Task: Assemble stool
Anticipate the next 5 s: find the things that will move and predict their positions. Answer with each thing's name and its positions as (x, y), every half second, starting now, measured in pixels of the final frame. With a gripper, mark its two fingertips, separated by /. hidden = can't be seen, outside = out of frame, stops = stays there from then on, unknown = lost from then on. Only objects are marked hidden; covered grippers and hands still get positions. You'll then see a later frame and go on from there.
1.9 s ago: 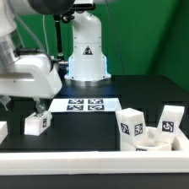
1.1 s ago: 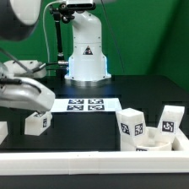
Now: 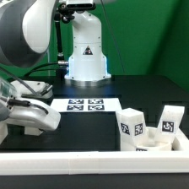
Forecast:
white stool leg: (38, 123) (37, 123) (43, 115) (54, 102) (64, 90) (80, 85) (96, 86) (119, 87) (138, 90) (143, 98) (141, 100)
gripper: (24, 125)/(41, 128) (26, 126)/(38, 127) (31, 116)/(43, 117) (51, 82)/(64, 84) (51, 87)/(64, 89) (76, 73)/(91, 73) (84, 78)/(101, 77) (109, 72)/(126, 72) (128, 79)/(146, 77) (132, 87)/(150, 86) (130, 88)/(148, 88)

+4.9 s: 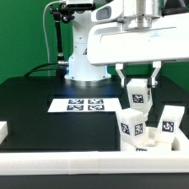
white stool leg: (140, 99) (147, 103) (146, 103) (145, 103) (144, 106) (143, 108) (144, 111) (143, 113) (142, 113) (140, 115) (139, 115)
gripper: (130, 87)/(148, 87) (140, 93)/(158, 94) (139, 92)/(157, 93) (138, 91)/(156, 92) (137, 94)/(156, 94) (134, 98)/(152, 99) (136, 100)/(154, 101) (135, 102)/(153, 102) (134, 102)/(152, 102) (132, 104)/(150, 104) (129, 105)/(151, 105)

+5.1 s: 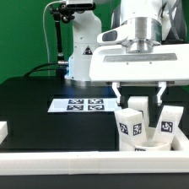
white stool leg: (139, 115) (139, 115) (139, 115) (139, 115) (139, 115) (139, 115) (138, 115) (137, 115) (135, 114) (136, 115) (142, 116)
white stool leg: (131, 127) (131, 127) (131, 127) (131, 127) (131, 127) (131, 127) (130, 128) (130, 128) (119, 126) (113, 123) (114, 122)
white stool leg: (167, 125) (167, 125) (167, 125) (167, 125) (167, 125) (167, 125) (167, 125) (167, 125) (158, 128) (149, 130) (147, 132)
round white stool seat: (145, 142) (145, 142) (145, 142) (145, 142) (145, 142) (145, 142) (144, 142) (144, 142) (138, 142) (134, 142) (135, 143)
gripper: (128, 105)/(151, 105) (124, 98)/(158, 98) (124, 92)/(159, 91) (116, 97)/(150, 97) (118, 96)/(151, 97) (119, 99)/(152, 100) (129, 100)/(146, 100) (129, 100)/(146, 101) (131, 99)/(143, 102) (136, 99)/(143, 102) (143, 101)/(146, 104)

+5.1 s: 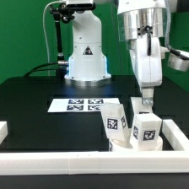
white stool leg: (143, 116) (149, 116) (152, 117) stops
white stool leg: (114, 122) (118, 121) (120, 120) stops
round white stool seat: (136, 143) (138, 143) (140, 143) stops
gripper: (145, 102)/(148, 105) (154, 103)/(152, 106) (158, 103)/(154, 107) (160, 103)/(156, 108) (160, 93)/(154, 101) (153, 90)/(157, 99) (148, 88)/(169, 95) (143, 90)/(177, 93) (140, 92)/(176, 93) (142, 93)/(173, 92) (143, 93)/(164, 91)

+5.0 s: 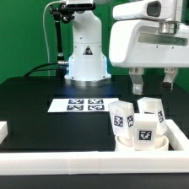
white stool leg: (152, 117) (152, 117) (154, 118) (152, 118) (152, 118) (148, 118) (146, 118) (146, 119) (147, 119) (145, 120) (147, 121)
white stool leg: (122, 120) (122, 120) (122, 120) (119, 120) (119, 120) (114, 120) (112, 120) stops
white stool leg: (145, 132) (145, 132) (145, 132) (138, 132) (136, 132) (135, 132) (132, 132) (130, 132) (126, 132) (120, 132) (119, 131)
round white stool seat: (142, 143) (142, 143) (142, 143) (138, 143) (137, 143) (133, 142) (131, 143) (130, 143) (129, 143) (126, 143) (126, 143)
gripper: (143, 93)/(164, 91) (149, 99)/(168, 97) (150, 106)/(169, 103) (148, 106)/(158, 104) (146, 106)/(160, 105) (138, 105)/(155, 106) (139, 105)/(156, 107) (139, 105)/(154, 108) (141, 106)/(151, 108) (142, 106)/(146, 109) (147, 106)/(148, 110)

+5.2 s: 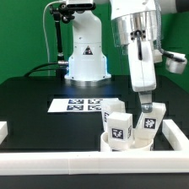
gripper: (147, 104)/(148, 110) (149, 92)/(155, 97) (141, 93)/(162, 97) (138, 94)/(169, 97) (133, 95)/(169, 95) (131, 96)/(164, 94) (140, 99)/(161, 95) (138, 103)/(148, 98) (143, 111)/(149, 104) (142, 113)/(147, 109) (140, 112)/(147, 109)

